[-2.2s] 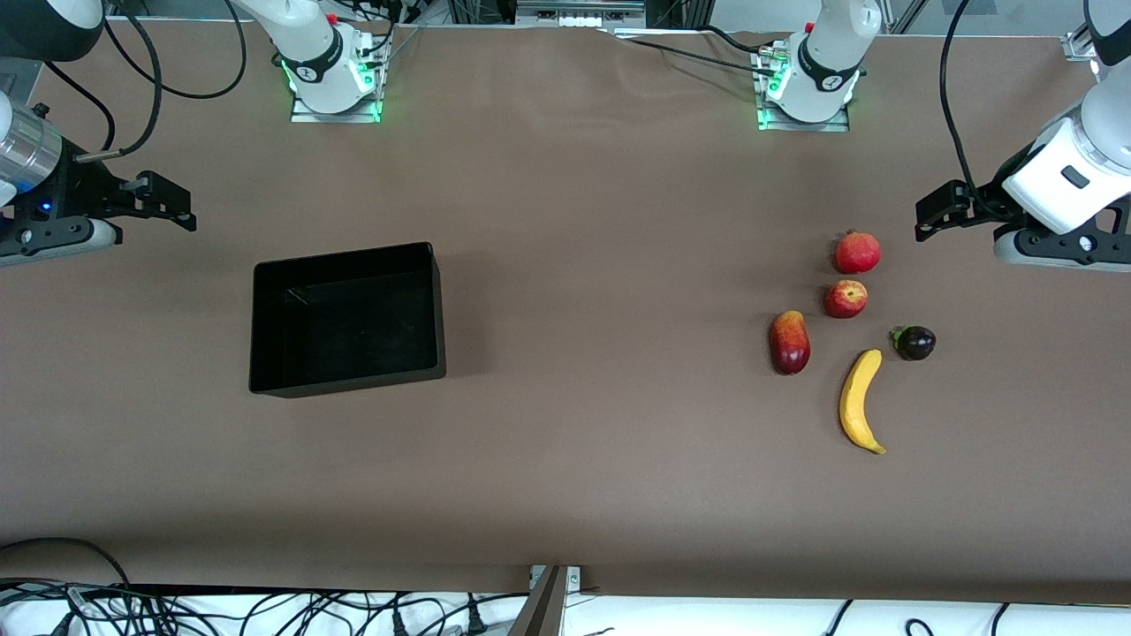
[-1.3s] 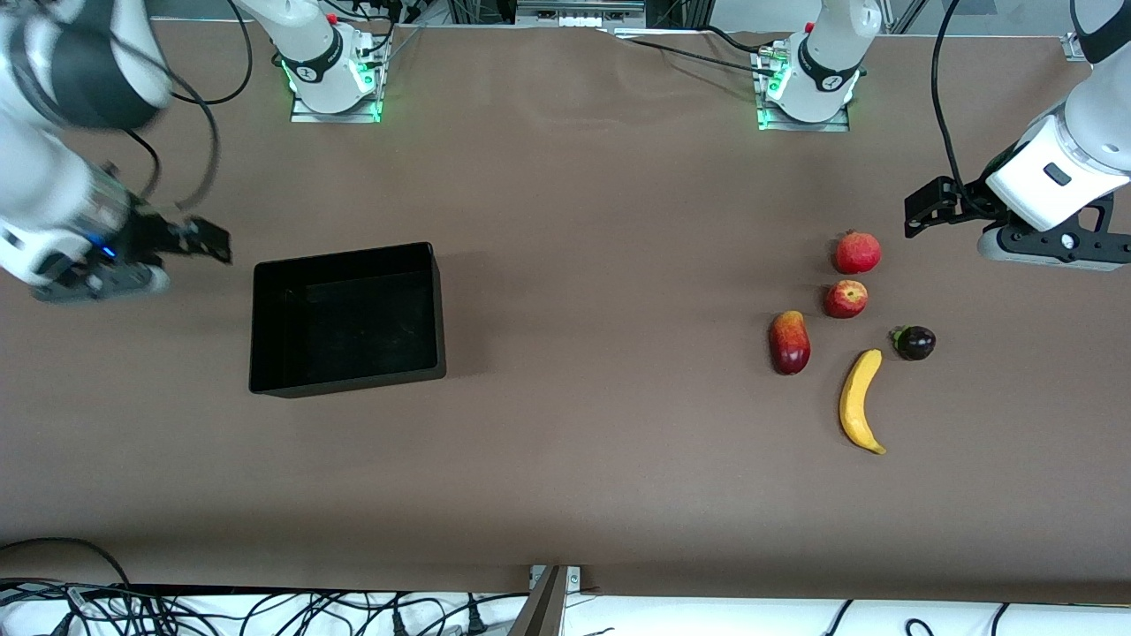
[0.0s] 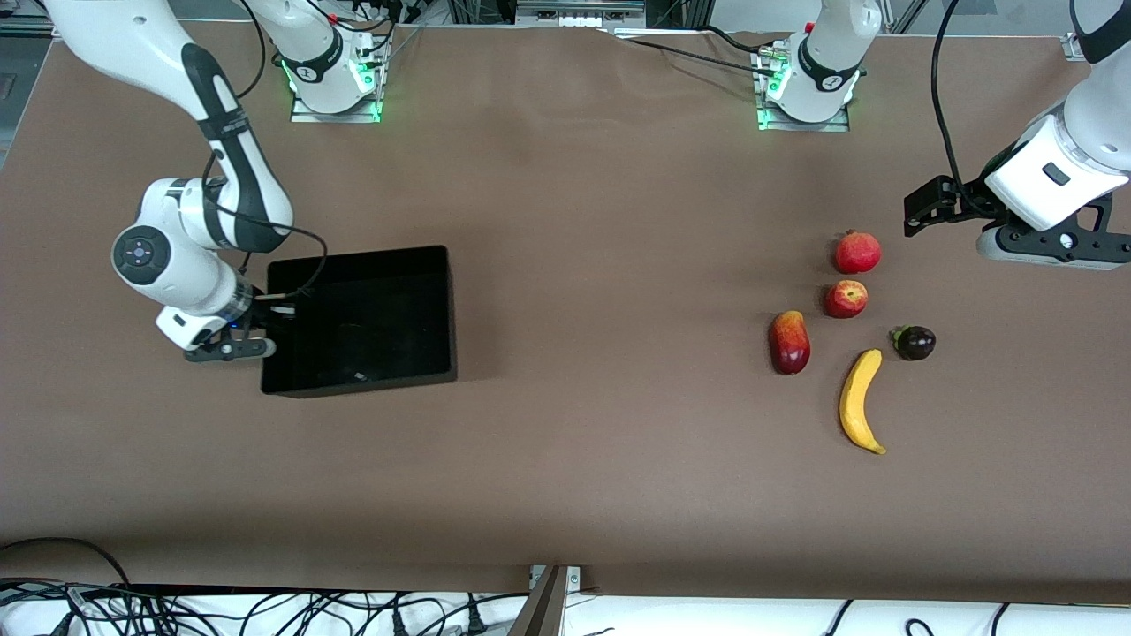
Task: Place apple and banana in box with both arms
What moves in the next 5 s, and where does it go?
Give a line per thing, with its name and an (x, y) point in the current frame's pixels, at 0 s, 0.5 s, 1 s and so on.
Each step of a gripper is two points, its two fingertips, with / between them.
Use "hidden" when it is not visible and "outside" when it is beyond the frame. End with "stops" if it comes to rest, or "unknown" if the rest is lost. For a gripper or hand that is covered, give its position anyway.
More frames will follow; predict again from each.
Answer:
black box: (359, 322) (496, 319) (654, 312) (668, 317) (681, 323) stops
robot's left gripper: (909, 230)/(980, 236) (908, 228)/(979, 235) (907, 225)/(978, 232) (910, 225)/(981, 232) (912, 226)/(982, 232) (914, 226)/(985, 231) (901, 227)/(968, 231) (854, 307)/(911, 311) (823, 304)/(873, 308) (821, 297)/(868, 301) (839, 310)/(874, 313)
robot's right gripper: (279, 327)/(282, 327) (406, 328)/(408, 327) (569, 310)/(571, 310) (586, 323)/(587, 322) (593, 321)/(599, 321) (554, 332)/(595, 330) (319, 312)/(381, 308) (196, 231)/(261, 227) (170, 227)/(236, 224) (156, 232)/(224, 230) (147, 233)/(217, 231)

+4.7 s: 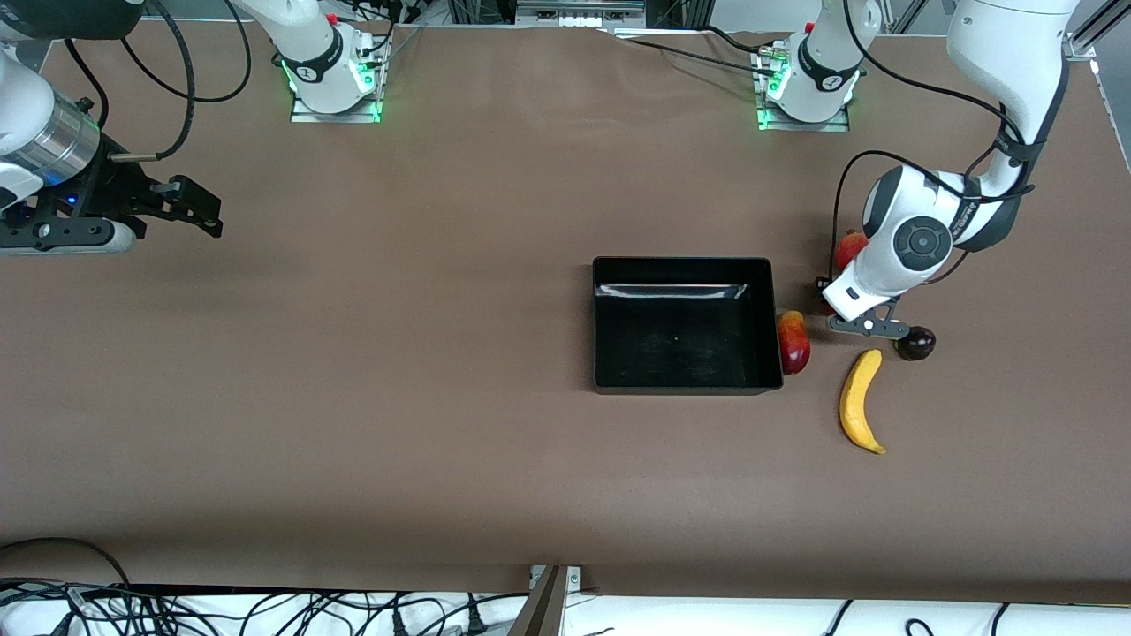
yellow banana: (859, 401) (859, 401) (859, 401) (859, 401) (859, 401) (859, 401) (859, 401) (859, 401) (859, 401) (797, 361) (733, 320)
robot's left gripper: (823, 298)/(858, 301) (844, 313)/(883, 315) (725, 303)/(761, 301) (695, 295)/(726, 294) (692, 298)/(732, 296) (719, 315)/(769, 309) (833, 348)/(887, 345) (842, 365)/(890, 368) (832, 379)/(866, 385) (855, 389)/(873, 393) (728, 325)/(748, 328)

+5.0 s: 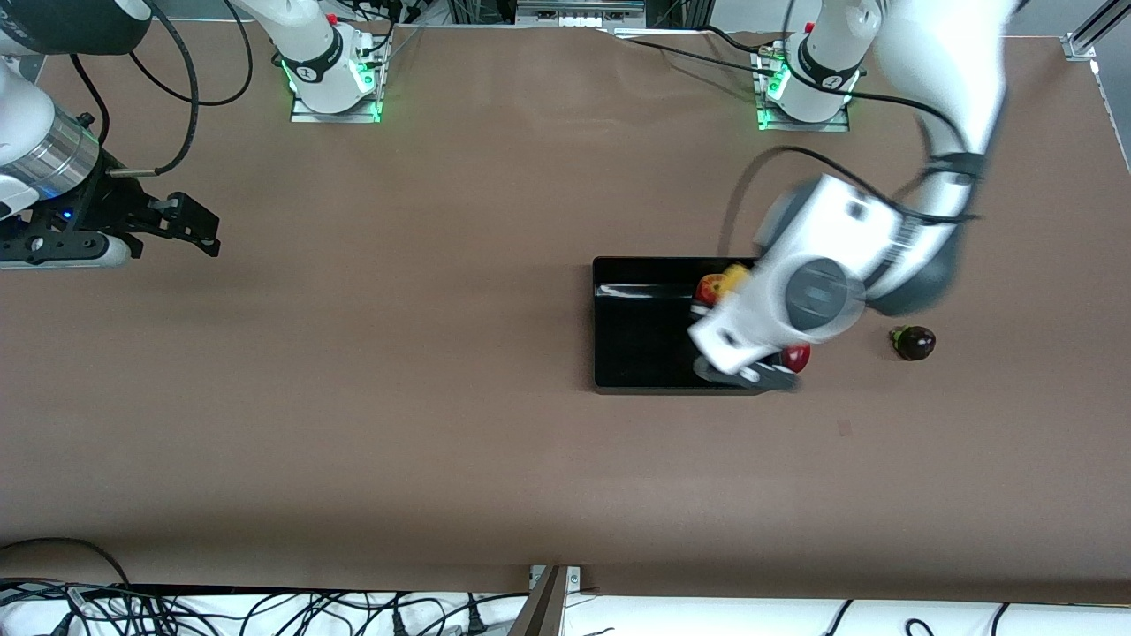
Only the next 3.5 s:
yellow banana: (730, 318) hidden (647, 336) stops
robot's left gripper: (719, 320)/(739, 323) (641, 301)/(659, 303) (640, 311)/(658, 312) (670, 333)/(720, 331) (775, 323)/(834, 317) (863, 264)/(933, 263) (957, 228)/(1029, 229) (949, 218)/(1020, 220)
robot's right gripper: (143, 251)/(213, 250) (143, 251)/(213, 250) (143, 251)/(213, 250) (143, 251)/(213, 250) (143, 251)/(213, 250) (154, 251)/(223, 248) (156, 248)/(226, 245) (161, 233)/(230, 231)

